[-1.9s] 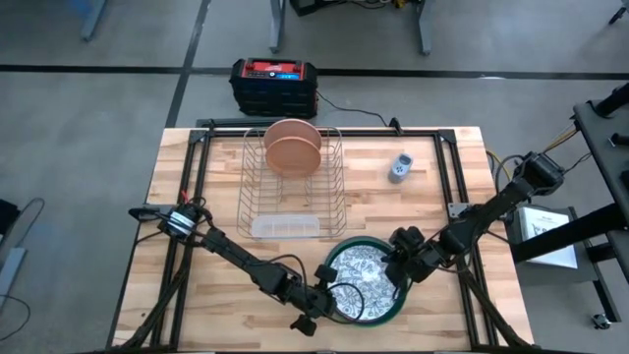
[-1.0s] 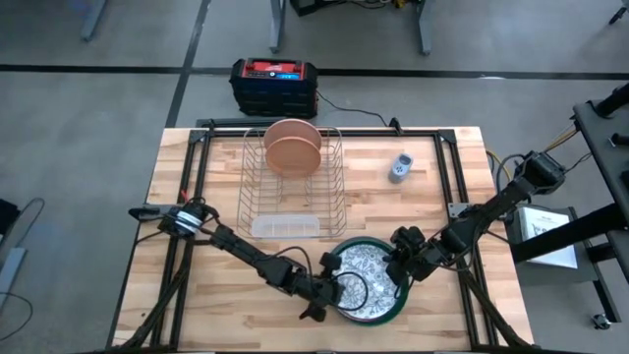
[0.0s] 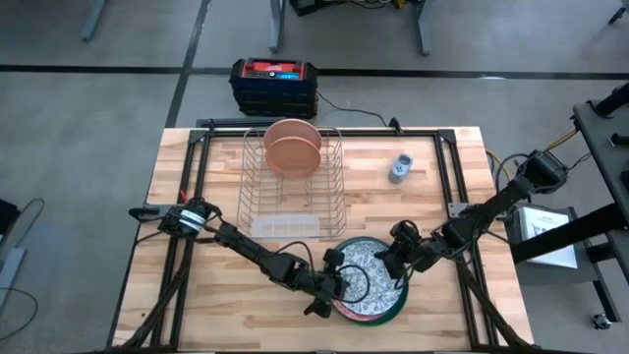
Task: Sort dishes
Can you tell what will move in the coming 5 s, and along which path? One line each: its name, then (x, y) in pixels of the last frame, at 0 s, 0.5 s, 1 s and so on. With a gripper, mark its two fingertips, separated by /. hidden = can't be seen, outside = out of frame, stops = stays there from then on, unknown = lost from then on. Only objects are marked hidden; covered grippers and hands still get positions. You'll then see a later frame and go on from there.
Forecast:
black-and-white patterned plate: (370, 278) (372, 278) (369, 267) (360, 225) (348, 170) (330, 164) (312, 158) (297, 155) (296, 162) (296, 168) (295, 169)
robot's left gripper: (350, 281)/(350, 281) (352, 281)/(352, 281) (333, 279)/(333, 279) (290, 239)/(290, 239) (262, 202)/(262, 202) (243, 174)/(243, 174) (238, 169)/(238, 169) stops
robot's right gripper: (377, 256)/(377, 255) (381, 255)/(381, 255) (379, 245)/(379, 245) (378, 209)/(378, 209) (366, 159)/(366, 159) (336, 134)/(336, 134) (317, 138)/(317, 138) (309, 142)/(309, 142) (306, 150)/(306, 149) (305, 155)/(305, 155) (304, 159)/(304, 158)

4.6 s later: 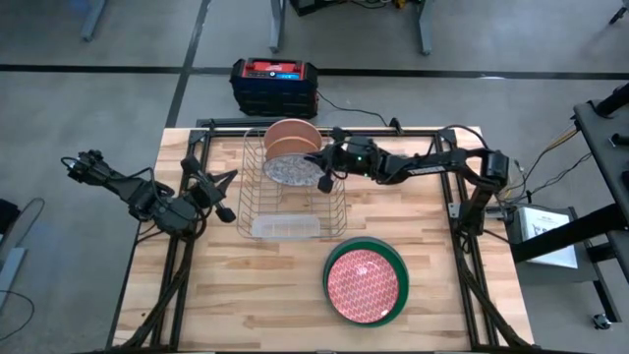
robot's left gripper: (237, 171)/(237, 171) (238, 172)/(238, 172) (238, 172)/(238, 172) (238, 172)/(238, 172) (238, 172)/(238, 172) (239, 173)/(239, 173) (252, 194)/(252, 194) (266, 213)/(266, 213) (297, 241)/(297, 241) (321, 274)/(321, 274) (334, 294)/(334, 294)
robot's right gripper: (305, 156)/(305, 156) (304, 160)/(304, 158) (303, 160)/(305, 153) (305, 163)/(309, 152) (310, 167)/(316, 153) (322, 165)/(329, 150) (346, 172)/(353, 157) (370, 230)/(374, 217) (385, 261)/(393, 251) (397, 277)/(406, 267) (388, 282)/(397, 271)

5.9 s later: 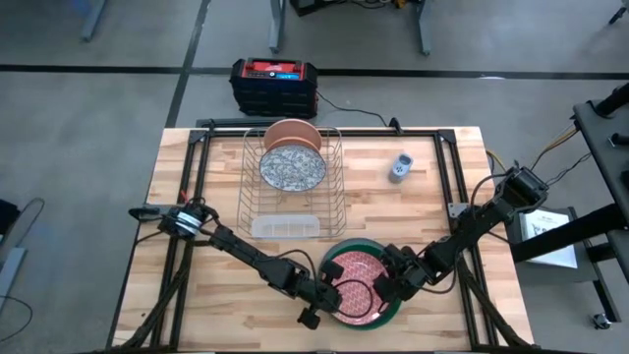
red patterned plate: (357, 288) (354, 287) (356, 285) (357, 283) (357, 280) (356, 277) (355, 274) (354, 267) (358, 262) (361, 265) (361, 245)
green plate: (360, 285) (358, 284) (359, 283) (359, 283) (360, 281) (359, 277) (360, 272) stops
robot's left gripper: (338, 300)/(338, 300) (341, 302)/(341, 302) (345, 301)/(345, 301) (348, 285)/(348, 285) (334, 258)/(334, 271) (327, 250)/(329, 269) (335, 252)/(336, 269) (336, 258)/(336, 262) (341, 251)/(341, 252) (348, 253)/(349, 255) (326, 235)/(326, 252)
robot's right gripper: (374, 281)/(381, 272) (375, 266)/(376, 265) (378, 262)/(378, 262) (374, 258)/(374, 258) (370, 255)/(370, 254) (371, 253)/(371, 253) (370, 252)/(370, 252) (370, 250)/(370, 250) (369, 254)/(370, 251) (369, 261)/(370, 254) (375, 244)/(375, 243)

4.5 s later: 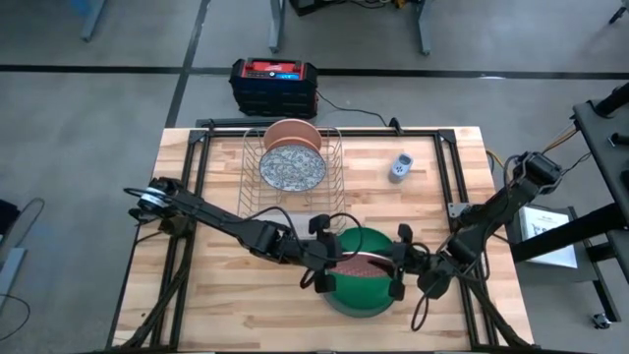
red patterned plate: (361, 265) (361, 245) (356, 192) (338, 164) (315, 160) (302, 160) (300, 163) (296, 168) (293, 174) (290, 174) (287, 185)
robot's left gripper: (348, 253)/(349, 255) (326, 235)/(326, 252) (287, 184)/(292, 203) (274, 146)/(282, 164) (264, 138)/(273, 156) (258, 137)/(266, 155) stops
robot's right gripper: (369, 261)/(370, 254) (375, 244)/(375, 243) (383, 176)/(383, 175) (351, 153)/(351, 152) (329, 151)/(329, 150) (317, 153)/(317, 152) (315, 156)/(316, 155) (310, 161)/(311, 160) (307, 164)/(307, 163) (304, 166)/(304, 165) (299, 176)/(300, 175)

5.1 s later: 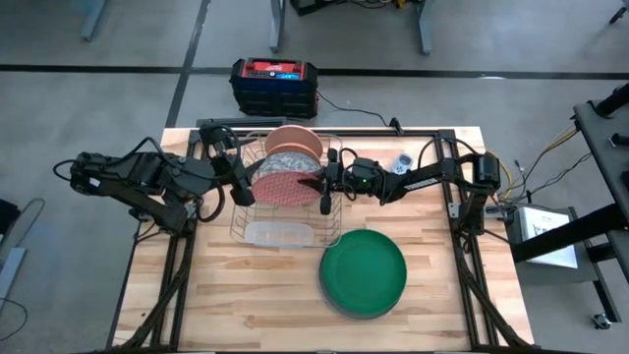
green plate: (364, 272) (364, 272) (364, 272) (364, 272) (364, 272) (364, 272) (364, 272) (364, 272) (365, 272) (359, 253) (347, 224)
robot's left gripper: (256, 139)/(264, 157) (257, 141)/(264, 159) (256, 142)/(264, 160) (255, 144)/(263, 161) (254, 147)/(261, 164) (259, 161)/(262, 178) (259, 169)/(262, 185) (258, 169)/(262, 185) (259, 169)/(262, 185) (259, 168)/(262, 184) (247, 149)/(254, 164)
robot's right gripper: (300, 177)/(300, 175) (301, 180)/(302, 178) (301, 181)/(303, 175) (310, 182)/(312, 173) (336, 185)/(340, 175) (362, 224)/(363, 214) (369, 235)/(371, 225) (371, 235)/(371, 229) (371, 232)/(371, 232) (374, 226)/(374, 226) (377, 198)/(377, 198)

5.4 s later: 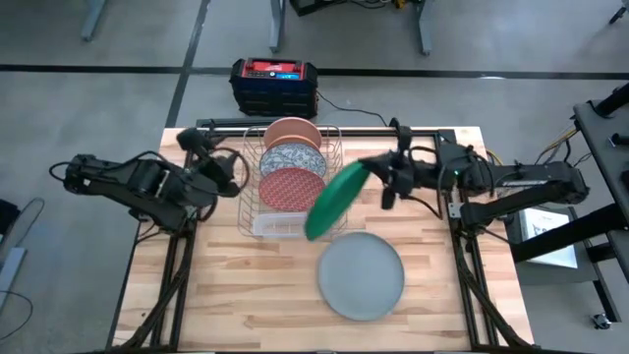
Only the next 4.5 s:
green plate: (338, 200) (312, 180) (285, 161) (258, 142) (260, 150) (260, 157) (260, 164) (261, 173) (260, 172) (259, 162)
robot's left gripper: (228, 135)/(238, 150) (208, 125)/(219, 140) (201, 122)/(213, 136) stops
robot's right gripper: (357, 163)/(357, 163) (315, 137)/(315, 137) (278, 134)/(278, 134) (261, 142)/(261, 142) (263, 152)/(263, 152) (262, 159)/(262, 159) (260, 165)/(260, 165) (261, 164)/(259, 163) (260, 154)/(256, 151) (260, 145)/(254, 139)

